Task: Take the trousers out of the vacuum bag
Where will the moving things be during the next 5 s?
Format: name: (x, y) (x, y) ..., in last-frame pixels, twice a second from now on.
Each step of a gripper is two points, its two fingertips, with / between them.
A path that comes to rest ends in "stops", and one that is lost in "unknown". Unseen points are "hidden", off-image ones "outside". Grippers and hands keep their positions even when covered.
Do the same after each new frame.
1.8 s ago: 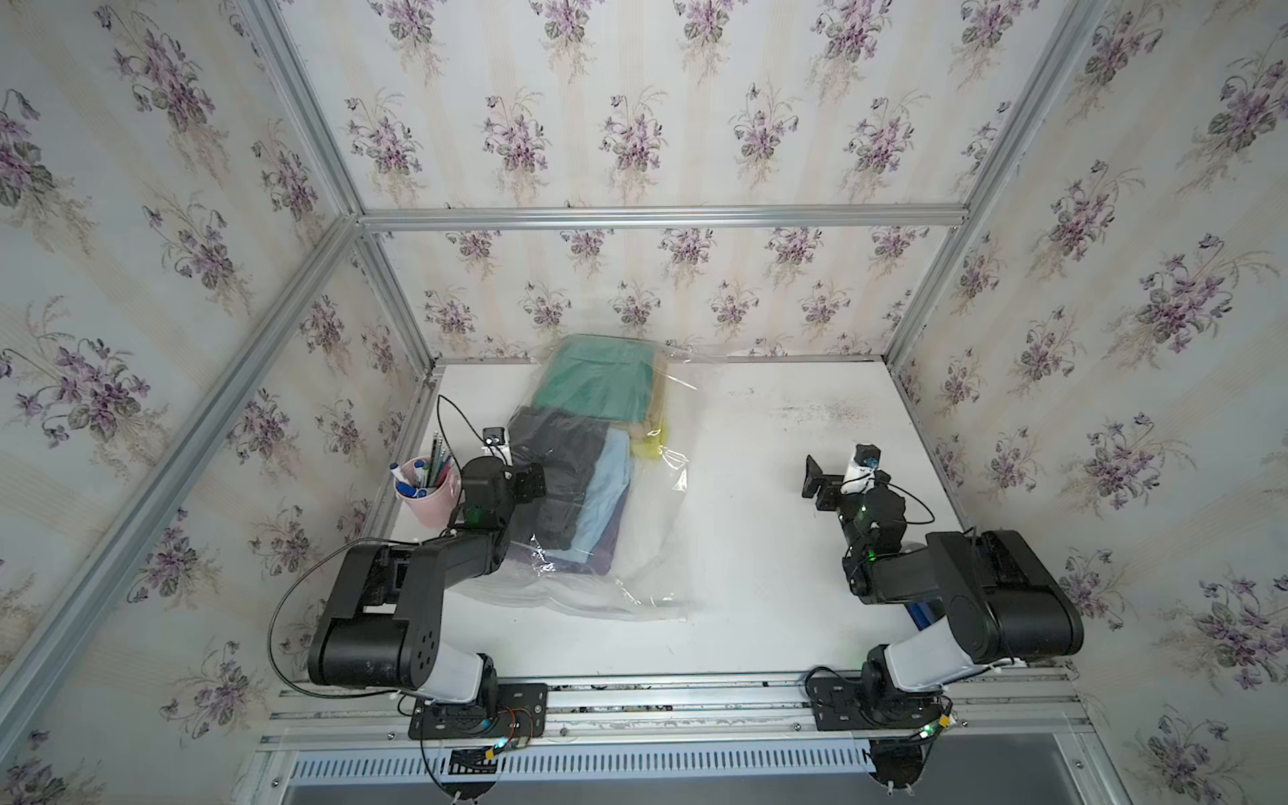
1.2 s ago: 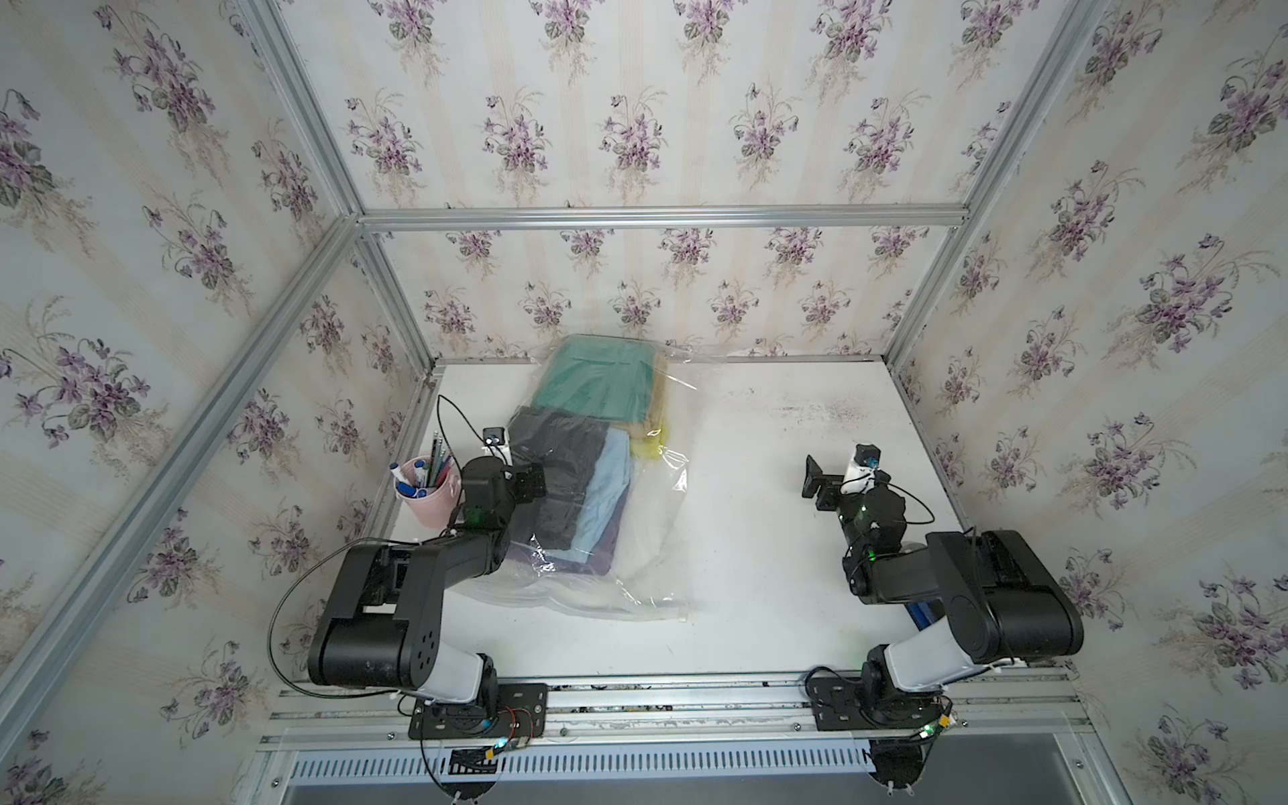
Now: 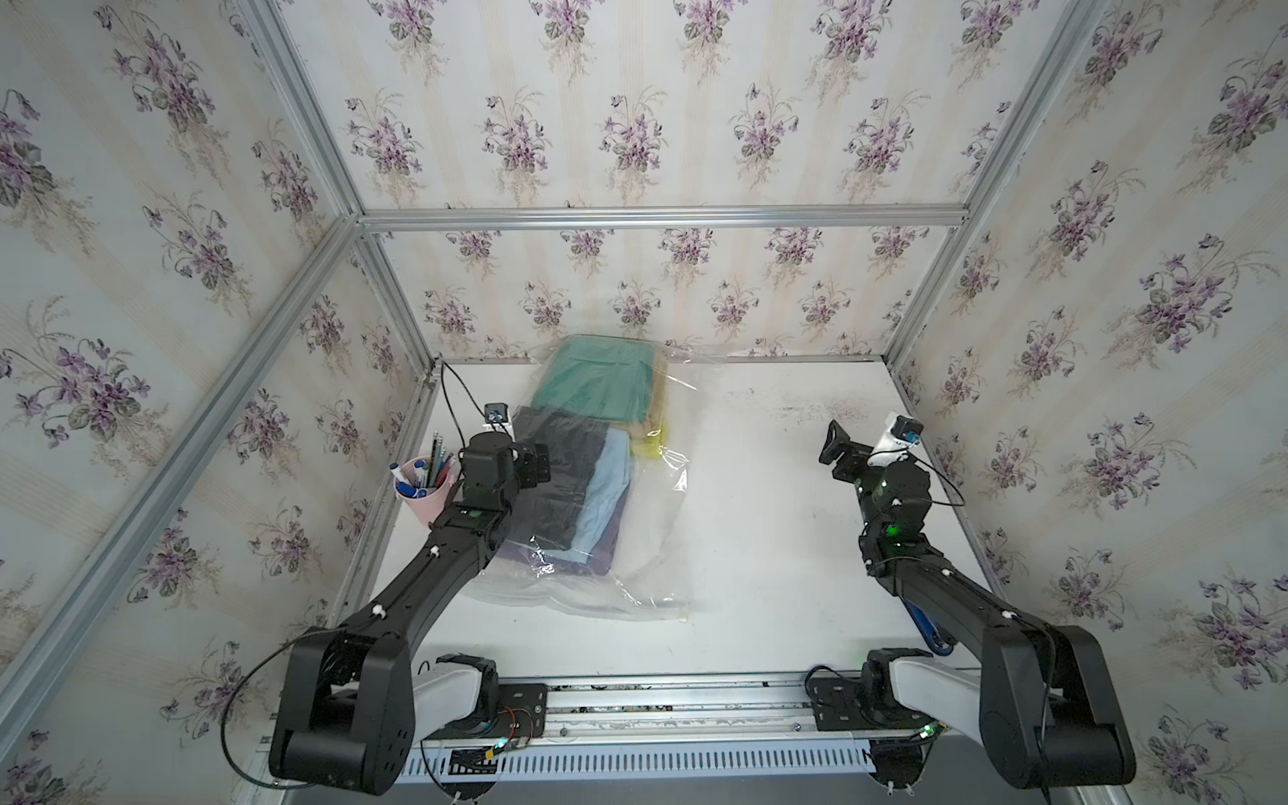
clear vacuum bag with folded clothes: (590, 485) (590, 485) (590, 485) (590, 485) (592, 484) (606, 481) (616, 485) (616, 485) (616, 485) (613, 483) (597, 484)
robot's left gripper: (488, 447)/(540, 444) (536, 452)/(591, 459) (561, 476)/(612, 487) (561, 481)/(613, 492) (558, 481)/(610, 491) (596, 452)/(645, 463) (673, 406)/(714, 414) (681, 398)/(721, 406) (680, 400)/(719, 407) (654, 396)/(691, 398) (606, 393)/(644, 391)
robot's right gripper: (832, 423)/(880, 437) (754, 456)/(787, 464) (698, 521)/(718, 525) (677, 546)/(692, 551) (675, 545)/(676, 545) (714, 541)/(715, 541) (757, 552)/(758, 552) (730, 555)/(745, 562) (712, 559)/(719, 562) (710, 549)/(711, 549) (708, 518)/(708, 519)

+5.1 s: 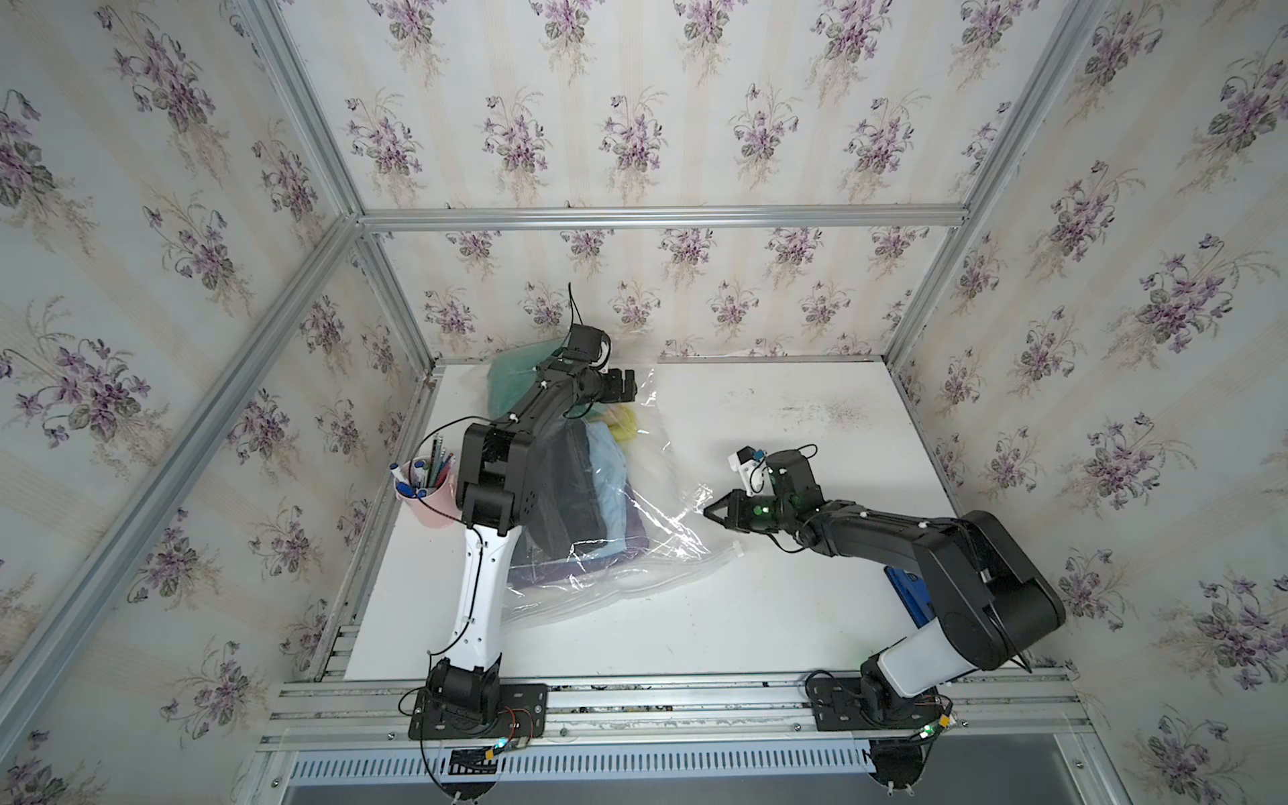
robot's left gripper: (596, 394)/(635, 391) (578, 387)/(618, 379) (596, 375)/(638, 370) (619, 443)/(666, 459) (607, 516)/(653, 548) (613, 534)/(656, 565) (629, 544)/(644, 554) (645, 520)/(647, 521) (629, 500)/(630, 501) (620, 484)/(622, 485) (620, 484)/(622, 485)
robot's right gripper: (705, 512)/(706, 512) (691, 478)/(692, 479) (696, 458)/(697, 458) (703, 466)/(737, 472) (734, 494)/(765, 498) (741, 509)/(765, 514) (732, 527)/(750, 528) (704, 565)/(716, 563) (648, 555)/(660, 557) (617, 533)/(634, 539) (606, 522)/(626, 529)

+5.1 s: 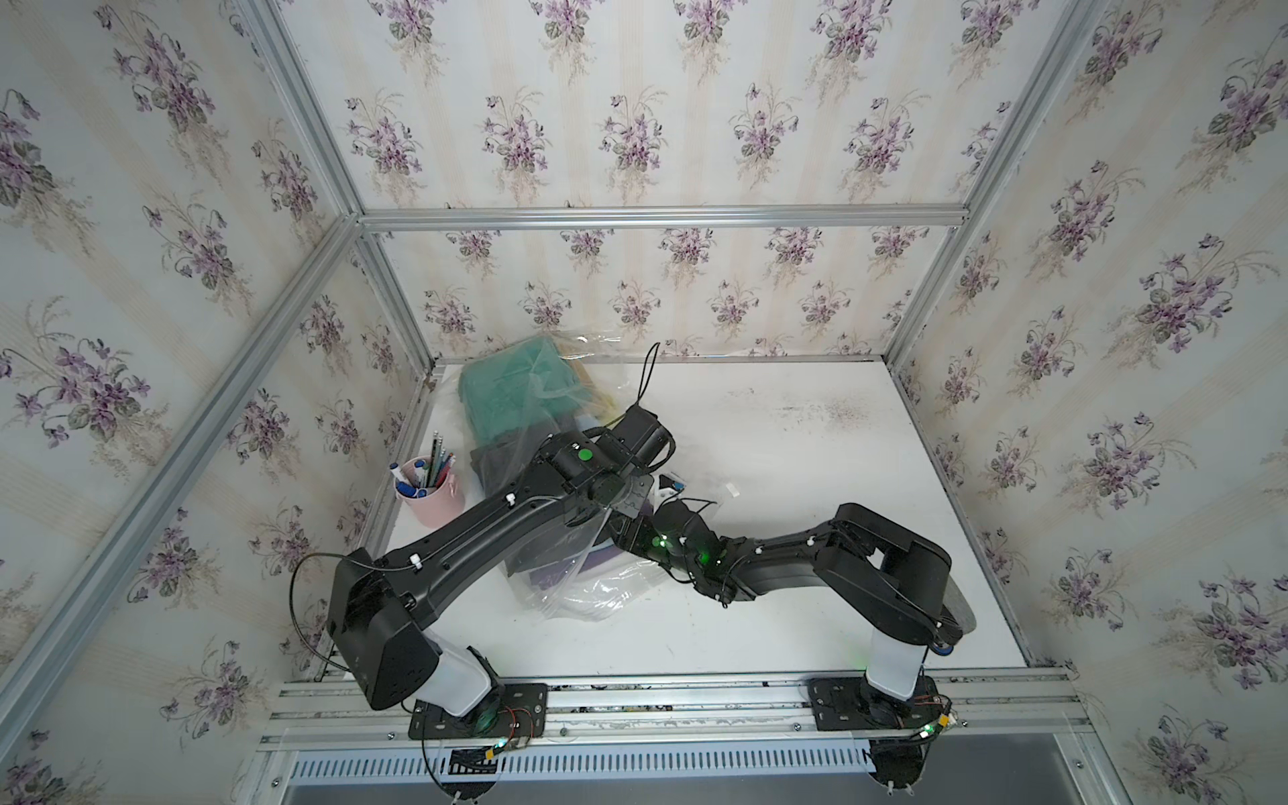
dark grey folded trousers: (547, 487) (549, 489) (566, 499) (599, 523) (622, 542) (624, 546) (623, 547) (627, 546) (639, 542) (649, 543) (653, 543)
robot's left gripper: (620, 485)/(622, 486) (621, 485)/(622, 486) (620, 483)/(621, 484) (620, 483)/(622, 483) (626, 487)/(628, 488) (630, 492)/(631, 493) (632, 492)/(633, 493) (621, 493)/(654, 512) (639, 546)/(685, 597) (652, 577)/(696, 625) (626, 593)/(669, 635)
robot's right gripper: (605, 520)/(624, 528) (605, 518)/(613, 521) (626, 516)/(628, 517) (668, 530)/(670, 530) (692, 547)/(694, 547) (682, 563)/(697, 564) (667, 564)/(690, 566) (670, 560)/(671, 560) (693, 557)/(695, 557) (709, 560)/(711, 561) (714, 558)/(716, 559)

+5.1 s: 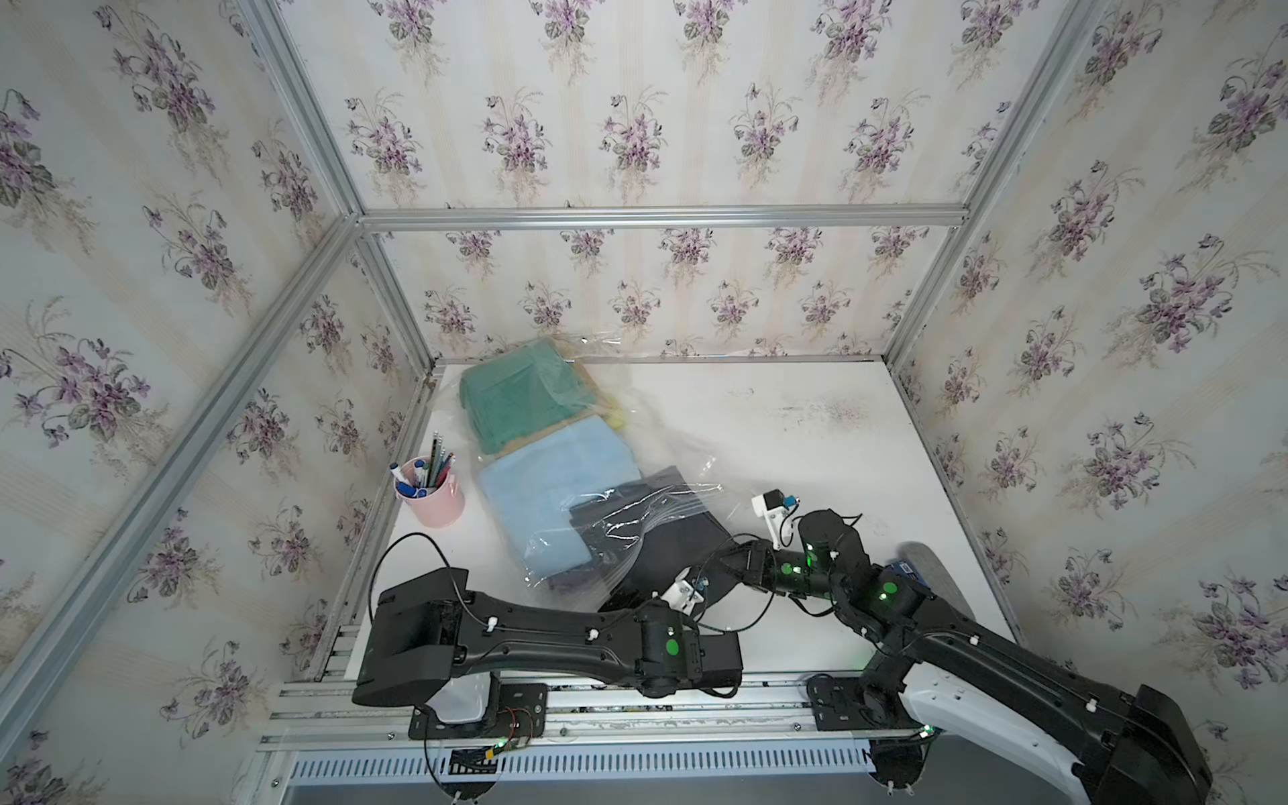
dark grey folded trousers: (654, 543) (655, 544) (655, 546) (654, 547) (654, 547) (654, 547) (654, 547) (663, 540) (709, 515) (755, 490) (790, 461)
robot's left gripper: (623, 594)/(666, 636) (625, 602)/(662, 636) (642, 612)/(648, 618) (642, 612)/(648, 617) (642, 613)/(648, 618) (642, 613)/(648, 618) (642, 613)/(649, 618) (653, 612)/(659, 617) (688, 592)/(695, 598) (746, 570)/(753, 578) (778, 520)/(784, 528)
robot's right gripper: (714, 558)/(716, 559) (715, 559)/(716, 560) (708, 557)/(722, 566) (701, 557)/(718, 571) (712, 569)/(737, 589) (701, 569)/(720, 593) (694, 566)/(706, 583) (699, 556)/(700, 557) (730, 534)/(732, 535) (773, 504)/(775, 505) (800, 457)/(803, 457)

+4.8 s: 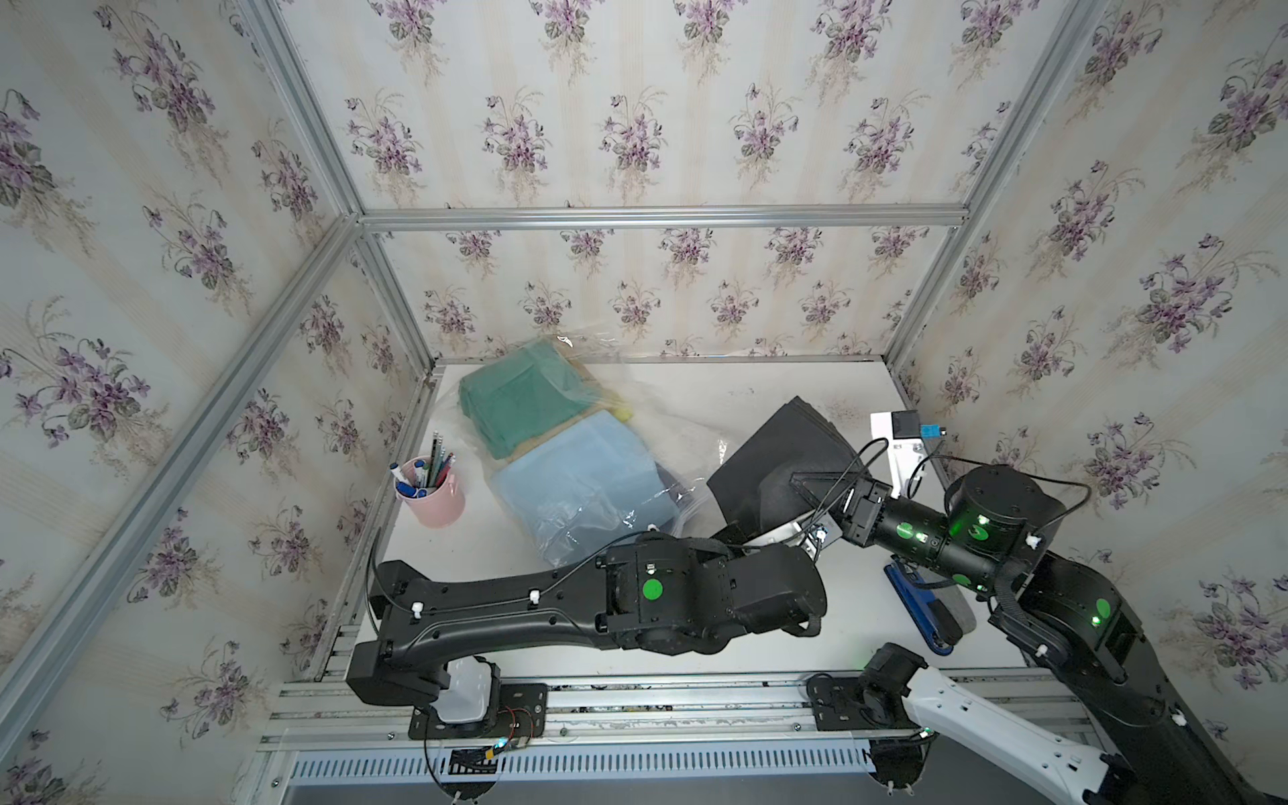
dark grey folded trousers: (783, 475) (800, 440) (802, 407) (793, 394) (795, 418) (794, 452) (794, 482) (799, 497) (807, 507) (817, 516) (816, 517)
robot's left gripper: (765, 545)/(771, 554) (778, 475)/(784, 483) (772, 427)/(779, 433) (771, 401)/(776, 407) (772, 430)/(776, 436) (778, 476)/(781, 483) (775, 506)/(780, 517) (751, 524)/(776, 574) (743, 512)/(780, 562) (716, 500)/(759, 541) (687, 498)/(733, 534)
robot's right gripper: (791, 479)/(793, 479) (799, 428)/(804, 428) (795, 382)/(799, 383) (795, 362)/(798, 364) (799, 396)/(801, 398) (809, 443)/(811, 445) (814, 474)/(816, 477) (816, 507)/(820, 512) (833, 502)/(865, 535) (860, 487)/(895, 518) (799, 513)/(843, 538)

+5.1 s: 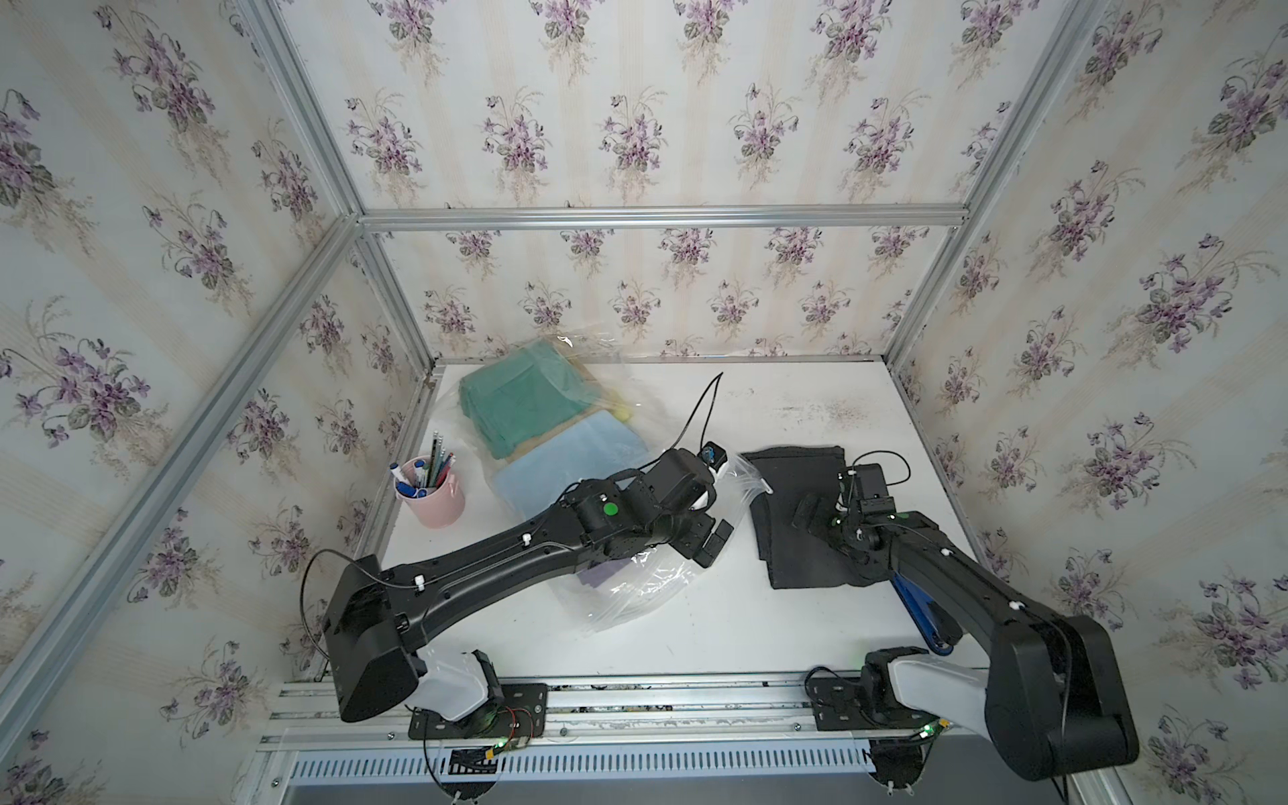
dark grey folded trousers: (815, 517) (801, 488) (795, 472) (797, 474) (796, 476) stops
robot's left gripper: (680, 499)/(726, 535) (641, 500)/(691, 531) (628, 504)/(679, 534) (624, 501)/(675, 531) (625, 503)/(676, 532) (625, 506)/(676, 536) (626, 507)/(676, 536) (622, 508)/(672, 539) (636, 510)/(683, 544) (663, 509)/(700, 535) (665, 523)/(677, 531)
robot's right gripper: (796, 514)/(840, 539) (780, 483)/(823, 505) (774, 459)/(814, 483) (750, 450)/(794, 452) (750, 450)/(792, 458) (754, 450)/(793, 471) (807, 470)/(849, 495) (804, 483)/(844, 510) (801, 463)/(839, 486) (785, 483)/(812, 500) (768, 515)/(786, 528)

